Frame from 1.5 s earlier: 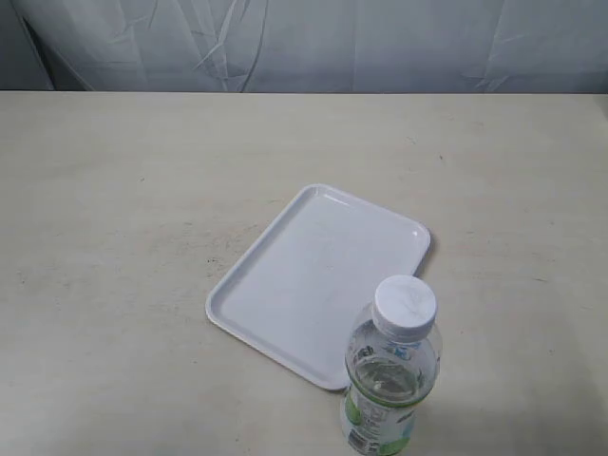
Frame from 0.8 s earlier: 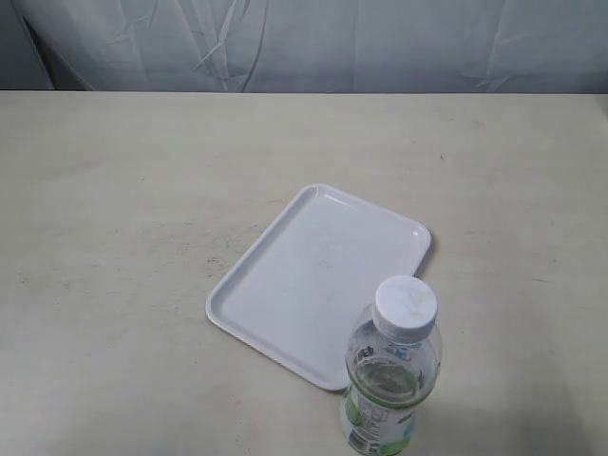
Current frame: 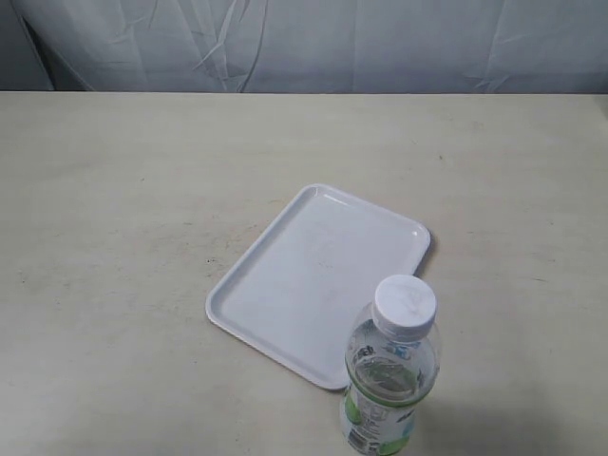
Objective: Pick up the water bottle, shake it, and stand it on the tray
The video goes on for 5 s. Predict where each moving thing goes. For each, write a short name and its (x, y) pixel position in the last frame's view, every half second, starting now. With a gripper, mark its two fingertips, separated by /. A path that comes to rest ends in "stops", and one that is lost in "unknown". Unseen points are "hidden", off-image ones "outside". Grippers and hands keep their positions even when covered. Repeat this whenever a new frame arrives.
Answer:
robot's right gripper: outside (471, 315)/(494, 288) (430, 443)/(483, 319) (408, 405)/(461, 301) (374, 405)/(416, 308) (357, 427)/(391, 318) (347, 408)/(392, 305) (345, 401)/(392, 301) (338, 408)/(385, 306) (336, 423)/(379, 324) (338, 419)/(380, 319)

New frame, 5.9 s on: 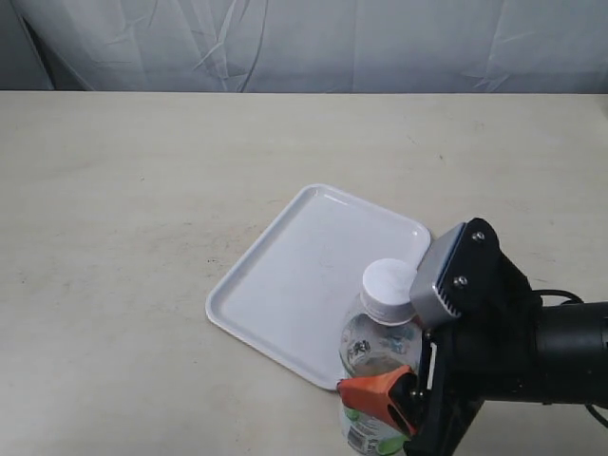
clear water bottle with white cap: (383, 358) (396, 117) (340, 50) (305, 178) (316, 192) (336, 168) (343, 156) (309, 186) (292, 207) stops
robot's right gripper: (342, 399)/(373, 331) (360, 73)/(430, 36) (293, 139)/(349, 109) (290, 197)/(340, 164) (258, 236)/(300, 191) (324, 161)/(380, 136) (303, 143)/(357, 114) (264, 214)/(308, 185) (254, 222)/(294, 188) (250, 225)/(303, 186) (249, 203)/(301, 153)

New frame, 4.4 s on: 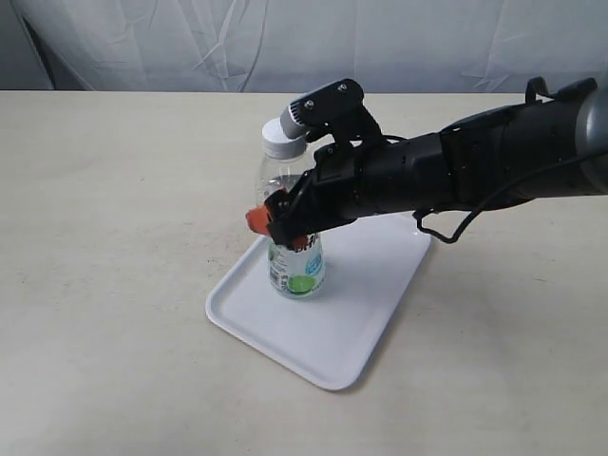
robot's right gripper: (252, 223)/(301, 186) (251, 216)/(301, 167) (247, 141)/(308, 84) outside outside outside outside outside outside outside outside

